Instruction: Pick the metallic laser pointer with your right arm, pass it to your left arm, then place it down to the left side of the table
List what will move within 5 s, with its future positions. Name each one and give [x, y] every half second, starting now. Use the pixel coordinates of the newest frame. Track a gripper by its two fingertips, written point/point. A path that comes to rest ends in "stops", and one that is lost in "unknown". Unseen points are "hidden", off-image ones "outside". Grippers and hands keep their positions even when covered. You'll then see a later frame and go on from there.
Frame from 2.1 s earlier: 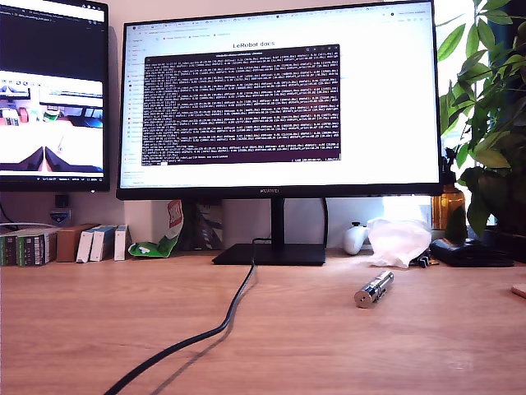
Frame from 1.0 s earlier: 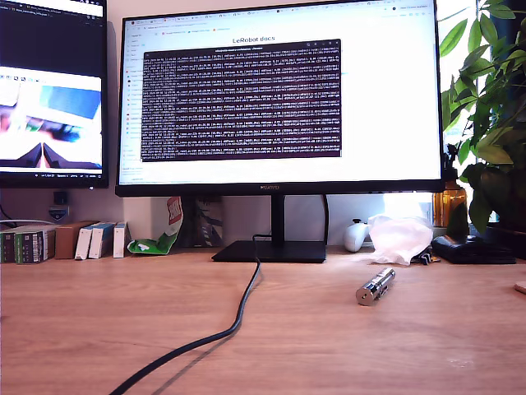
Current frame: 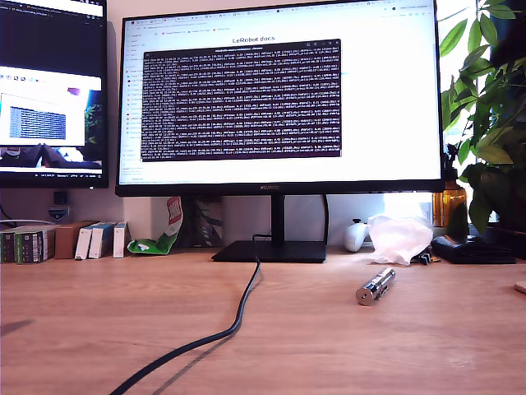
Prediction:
metallic laser pointer: [376, 287] [376, 287] [376, 287] [376, 287] [376, 287] [376, 287] [376, 287] [376, 287] [381, 287] [379, 287] [302, 249]
right gripper: outside [446, 108]/[453, 115] [442, 193]/[449, 198] [425, 230]/[440, 235] [365, 236]/[403, 247] [353, 258]/[395, 271] [349, 279]/[390, 293] [348, 295]/[387, 308] [362, 294]/[388, 304] [358, 286]/[372, 301] [283, 247]/[292, 257]

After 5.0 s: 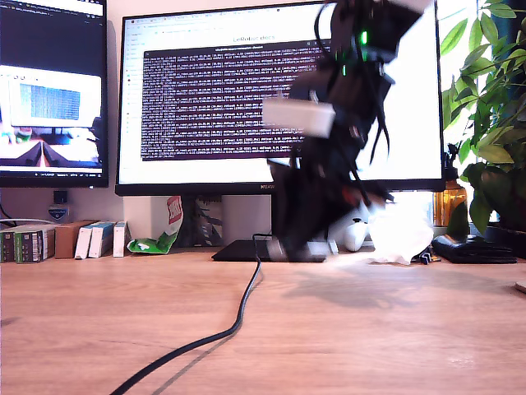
metallic laser pointer: [302, 249] [253, 101] [183, 55] [136, 16] hidden hidden hidden [100, 2] [92, 3] [51, 10] [46, 14]
left gripper: outside outside outside outside outside [113, 0]/[105, 0] [115, 0]/[107, 0] [119, 1]/[112, 0] [128, 4]/[124, 1] [95, 27]/[93, 22] [91, 31]/[89, 26]
right gripper: [283, 247]/[292, 257] [230, 81]/[235, 95] [158, 35]/[162, 46] outside outside outside outside outside outside outside [252, 41]/[257, 48]

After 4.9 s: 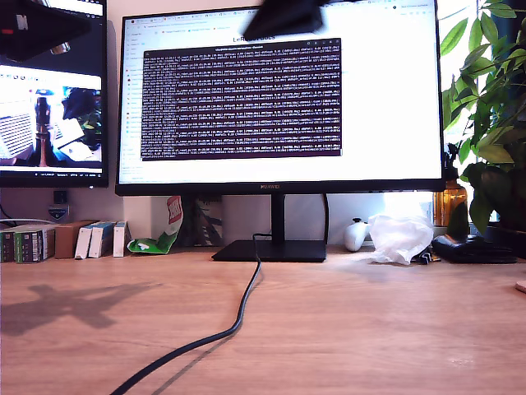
metallic laser pointer: [46, 12] [48, 21] [53, 36] [58, 51] [66, 102] [74, 152] [68, 211] [42, 248] [29, 273] [35, 292] [44, 294]
left gripper: [90, 28]/[88, 23] [95, 43]/[93, 38] [100, 64]/[98, 58] [104, 85]/[103, 79] [98, 137]/[102, 130] [92, 189]/[102, 181] [75, 248]/[88, 238] [45, 284]/[58, 274] [19, 302]/[36, 290] [4, 307]/[24, 296] [2, 290]/[19, 282]
right gripper: [242, 33]/[247, 39] [293, 75]/[298, 80] [377, 67]/[382, 72] [461, 59]/[466, 63] outside outside outside outside outside outside outside

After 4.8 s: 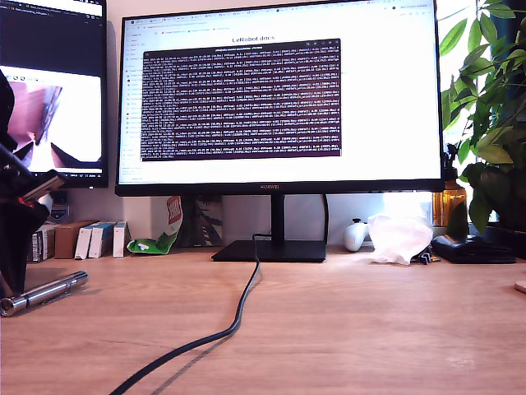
metallic laser pointer: [44, 294] [44, 294] [44, 294] [44, 294] [44, 294] [44, 294] [45, 295] [47, 298] stops
left gripper: [0, 305]/[18, 295] [6, 261]/[21, 257] [21, 200]/[29, 195] outside outside outside outside outside outside outside outside

